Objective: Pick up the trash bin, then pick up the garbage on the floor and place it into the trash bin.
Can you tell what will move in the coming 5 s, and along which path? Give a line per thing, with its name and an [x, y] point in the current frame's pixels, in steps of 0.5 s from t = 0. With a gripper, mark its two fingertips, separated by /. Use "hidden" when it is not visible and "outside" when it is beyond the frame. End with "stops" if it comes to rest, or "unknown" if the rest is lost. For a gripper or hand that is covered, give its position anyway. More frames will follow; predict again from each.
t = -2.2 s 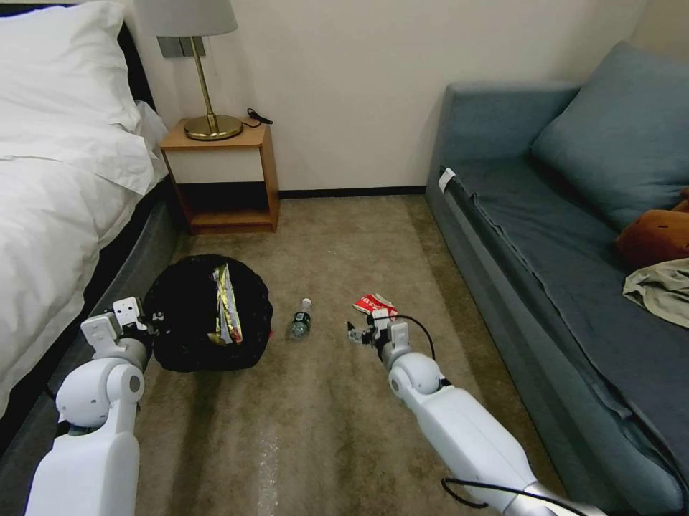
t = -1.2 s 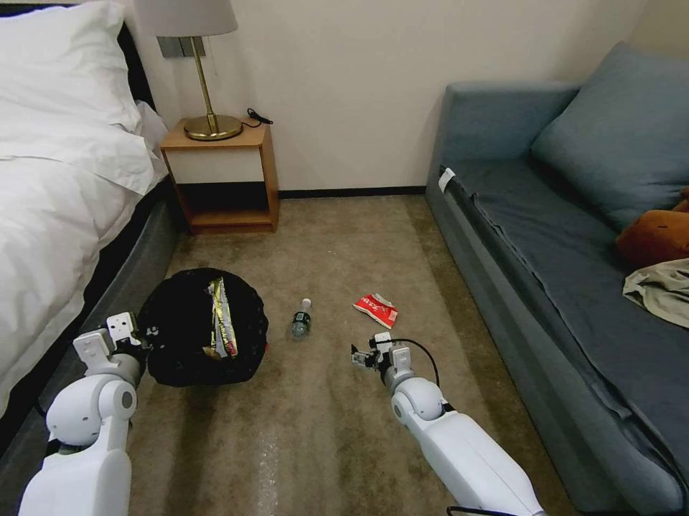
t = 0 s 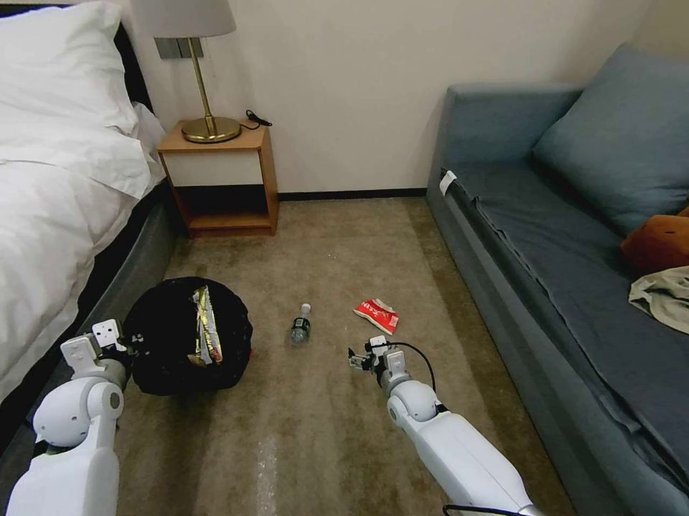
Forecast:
trash bin with black liner: [188, 335] [181, 340] [179, 339] [178, 337] [177, 334] [179, 333] [186, 336] [195, 343] [204, 346] [208, 347] [211, 347]
crushed red paper cup: [378, 315] [381, 323] [388, 336] [396, 350] [404, 365] [411, 377] [413, 387] [416, 396] stops
plastic bottle with green label: [300, 326] [303, 335] [307, 348] [310, 363] [314, 377] [318, 393] [321, 407] [323, 413] stops
robot's left gripper: [138, 333]/[139, 333] [130, 338]/[131, 338] [127, 338]/[128, 338] [127, 336]/[128, 336] [127, 331]/[128, 331] [129, 327]/[130, 327] [134, 330]/[136, 329] [149, 340]/[150, 340] [160, 341]/[161, 341] stops
robot's right gripper: [383, 341]/[351, 350] [382, 342]/[349, 351] [382, 342]/[350, 352] [383, 343]/[351, 353] [383, 343]/[352, 353] [385, 345]/[353, 355] [388, 346]/[356, 356] [396, 335]/[365, 347] [429, 338]/[400, 355] [416, 354]/[389, 372] [420, 364]/[395, 385]

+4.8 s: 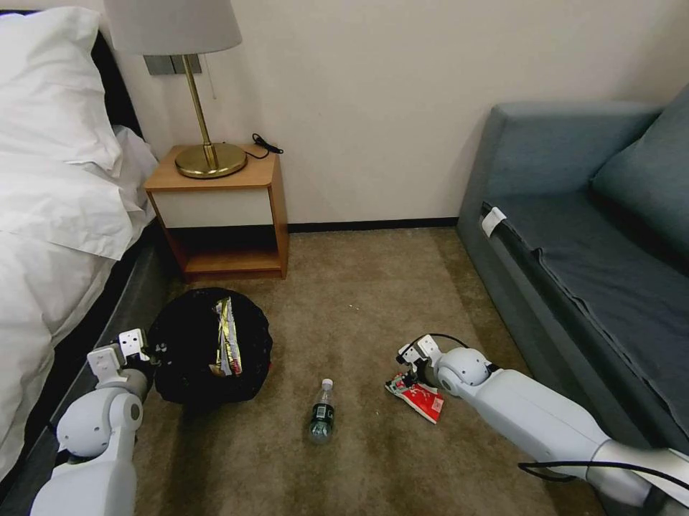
trash bin with black liner: [209, 346] [214, 349] [216, 345] [214, 347] [211, 348] [212, 348] [216, 349] [223, 349] [231, 347] [236, 346] [241, 345]
crushed red paper cup: [416, 396] [416, 396] [416, 396] [415, 396] [411, 398] [407, 395] [397, 365] [347, 325] [271, 287] [261, 301] [251, 317]
robot's left gripper: [162, 342]/[164, 341] [167, 344]/[168, 344] [169, 341]/[170, 341] [168, 339]/[169, 339] [163, 343]/[164, 343] [166, 342]/[167, 341] [168, 343]/[169, 343] [177, 343]/[178, 342] [188, 341]/[189, 341] [194, 340]/[195, 339] [198, 338]/[199, 337]
robot's right gripper: [415, 364]/[390, 384] [429, 365]/[403, 385] [430, 370]/[405, 389] [421, 380]/[405, 392] [405, 390]/[402, 393] [406, 386]/[405, 387] [396, 360]/[396, 360] [368, 302]/[368, 302] [279, 276]/[279, 276] [243, 293]/[242, 293] [254, 299]/[246, 305]

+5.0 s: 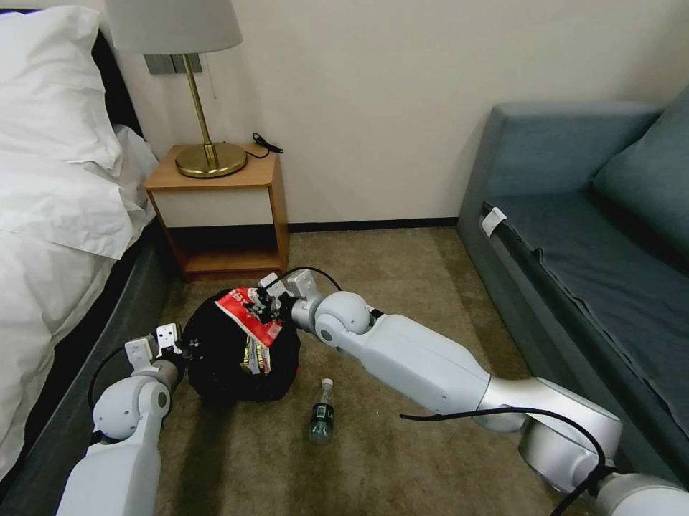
trash bin with black liner: [241, 345] [234, 344] [221, 339] [210, 335] [207, 331] [212, 332] [216, 331] [220, 330] stops
crushed red paper cup: [251, 315] [240, 341] [219, 345] [200, 348] [198, 344] [202, 344] [207, 343] [211, 342] stops
robot's left gripper: [198, 338]/[199, 337] [194, 338]/[195, 338] [175, 337]/[176, 336] [164, 333]/[165, 333] [160, 329]/[161, 328] [166, 328]/[167, 328] [174, 325]/[176, 325] stops
robot's right gripper: [253, 300]/[247, 304] [261, 296]/[235, 314] [294, 305]/[262, 327] [332, 337]/[303, 356] [331, 376]/[301, 397] [331, 392]/[297, 410] [338, 400]/[305, 418] [343, 408]/[311, 426] [343, 410]/[311, 429] [339, 415]/[314, 429] [331, 424]/[323, 429]

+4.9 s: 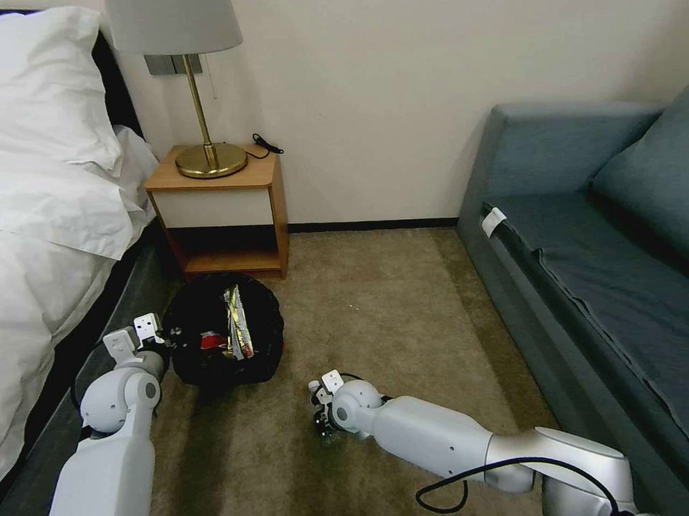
trash bin with black liner: [223, 329] [221, 331] [219, 333] [223, 334] [228, 335] [234, 335] [233, 336] [233, 333] [234, 327] [238, 334] [242, 341]
crushed red paper cup: [214, 341] [212, 343] [210, 345] [214, 346] [220, 346] [225, 347] [225, 349] [229, 350] [238, 347] hidden hidden
plastic bottle with green label: [323, 414] [334, 373] [344, 333] [315, 322] [275, 318] [235, 314] [231, 335] [229, 349] hidden hidden hidden
robot's left gripper: [178, 327]/[179, 326] [179, 330]/[180, 329] [176, 330]/[177, 330] [174, 336]/[175, 335] [179, 332]/[180, 331] [191, 331]/[192, 330] [190, 331]/[191, 331] [188, 337]/[189, 337] [188, 333]/[189, 332] [194, 343]/[195, 342] [191, 347]/[203, 337]
robot's right gripper: [331, 424]/[323, 429] [330, 411]/[325, 414] [345, 353]/[340, 355] [338, 282]/[333, 285] [261, 301]/[255, 304] [247, 326]/[241, 330] [256, 325]/[230, 343] [286, 270]/[246, 288] [384, 258]/[347, 265] [424, 262]/[387, 266] [424, 272]/[386, 276]

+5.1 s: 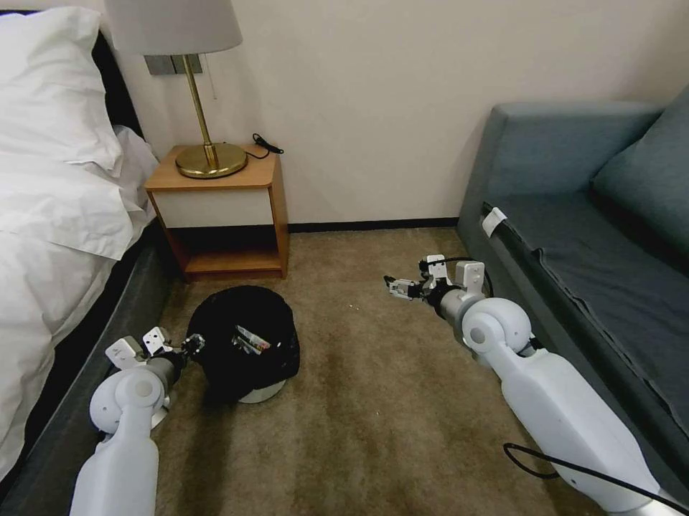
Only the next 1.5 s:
robot's left gripper: [190, 348]/[204, 336] [155, 337]/[195, 317] [180, 296]/[226, 296] [189, 295]/[234, 298]
robot's right gripper: [424, 274]/[387, 277] [439, 277]/[402, 276] [423, 291]/[390, 282] [417, 295]/[384, 289]

